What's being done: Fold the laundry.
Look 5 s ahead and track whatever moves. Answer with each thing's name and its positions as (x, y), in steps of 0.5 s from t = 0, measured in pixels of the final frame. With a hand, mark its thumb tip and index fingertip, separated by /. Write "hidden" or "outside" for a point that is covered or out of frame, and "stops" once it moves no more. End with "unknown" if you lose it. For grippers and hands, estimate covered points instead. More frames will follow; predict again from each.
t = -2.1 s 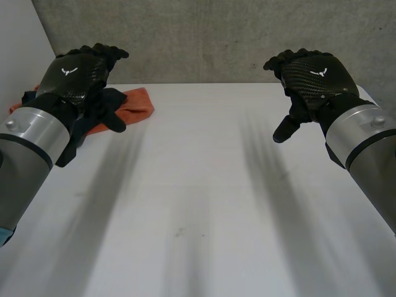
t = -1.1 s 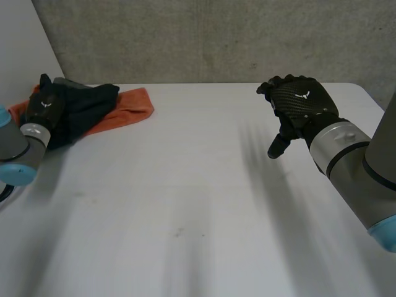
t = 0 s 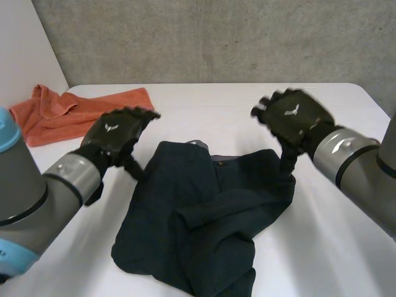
dark navy shorts: (199, 216) (199, 216) (199, 216) (200, 216) (205, 211) (207, 173) (202, 176) (198, 180) (194, 180) (198, 170) (201, 127)
left robot hand: (143, 178)/(158, 116) (133, 206)/(146, 146) (131, 230)/(145, 171) (139, 257)/(152, 207) (132, 235)/(145, 202) (139, 113)/(147, 93) (139, 143)/(149, 122) (140, 173)/(151, 151) (136, 189)/(148, 166) (114, 150)/(126, 125) (127, 163)/(137, 147)
right robot hand: (285, 174)/(253, 113) (274, 176)/(255, 144) (265, 170)/(248, 142) (270, 161)/(261, 145) (280, 159)/(272, 143) (293, 196)/(280, 176) (286, 206)/(273, 184) (279, 217)/(265, 193) (279, 213)/(264, 187) (306, 150)/(288, 129) (289, 165)/(270, 148)

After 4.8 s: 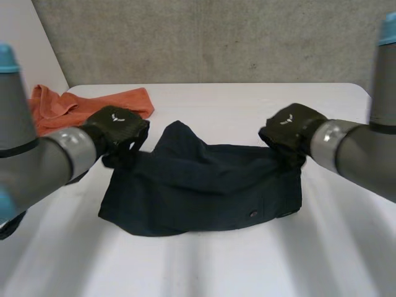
dark navy shorts: (200, 184) (202, 40) (209, 147) (216, 178) (221, 186) (224, 180) (231, 175) (256, 178) (242, 168) (236, 181) (235, 186)
left robot hand: (127, 163)/(137, 147) outside (147, 186)/(157, 167) (159, 176)/(171, 157) (167, 171)/(180, 145) (171, 170)/(184, 130) (172, 170)/(187, 119) (165, 176)/(182, 121) (169, 170)/(188, 111) (196, 151)/(213, 89) (203, 151)/(226, 84)
right robot hand: (289, 165)/(270, 148) outside (264, 180)/(252, 160) (294, 188)/(281, 167) (301, 201)/(288, 172) (292, 217)/(280, 174) (294, 224)/(283, 174) (337, 195)/(325, 165) (235, 177)/(223, 172) (255, 166)/(232, 126) (274, 177)/(256, 126)

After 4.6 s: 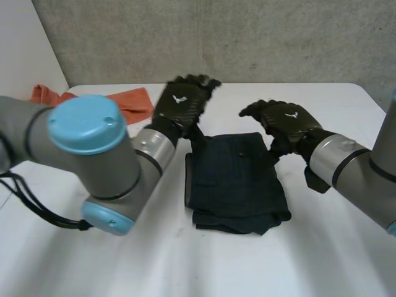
dark navy shorts: (235, 185) (235, 186) (234, 187) (233, 187) (236, 176) (276, 149) (346, 126) (346, 129) stops
left robot hand: (202, 147)/(218, 84) (203, 151)/(228, 85) (203, 156)/(239, 86) (204, 166)/(244, 92) (205, 170)/(245, 98) (204, 171)/(245, 100) (207, 174)/(246, 105) (209, 176)/(246, 107) (209, 179)/(246, 110) (210, 183)/(245, 116) (210, 185)/(245, 120)
right robot hand: (267, 164)/(241, 114) (276, 180)/(259, 129) (284, 197)/(277, 144) (275, 213)/(273, 166) (273, 183)/(267, 158) (315, 143)/(311, 122) (387, 126)/(387, 101) outside (372, 142)/(364, 113) (380, 137)/(376, 102) (384, 134)/(383, 95)

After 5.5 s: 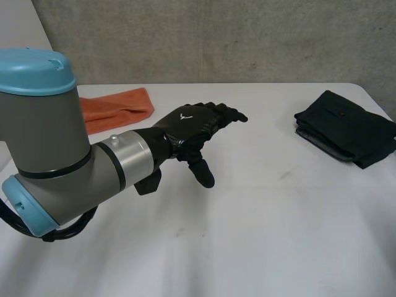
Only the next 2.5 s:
left robot hand: (210, 184)/(246, 119) (201, 155)/(233, 82) (93, 127)/(101, 74) (69, 135)/(75, 103) (71, 133)/(77, 109) (77, 137)/(84, 106)
right robot hand: outside (389, 119)/(387, 69) (260, 172)/(240, 110) (266, 195)/(244, 135) (265, 200)/(243, 143) (266, 202)/(243, 144)

